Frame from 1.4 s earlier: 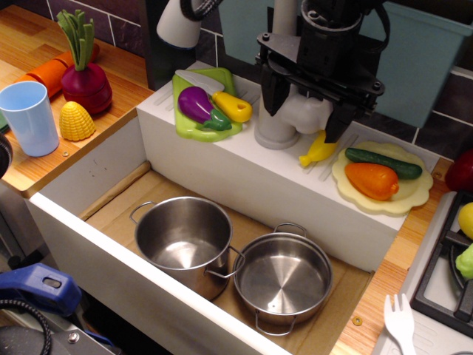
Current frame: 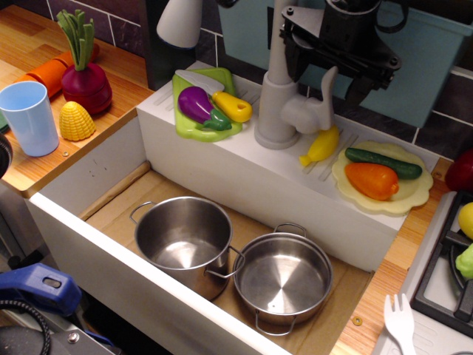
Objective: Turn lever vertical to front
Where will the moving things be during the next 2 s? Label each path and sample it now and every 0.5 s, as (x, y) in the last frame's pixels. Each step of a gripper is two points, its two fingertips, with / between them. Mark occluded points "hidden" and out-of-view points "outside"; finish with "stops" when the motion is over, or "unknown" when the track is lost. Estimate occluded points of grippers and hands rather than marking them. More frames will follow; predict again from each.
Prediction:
black robot gripper: (295, 81)/(352, 104) (310, 76)/(348, 96) (320, 83)/(335, 89) (309, 105)/(324, 110) (297, 127)/(314, 130)

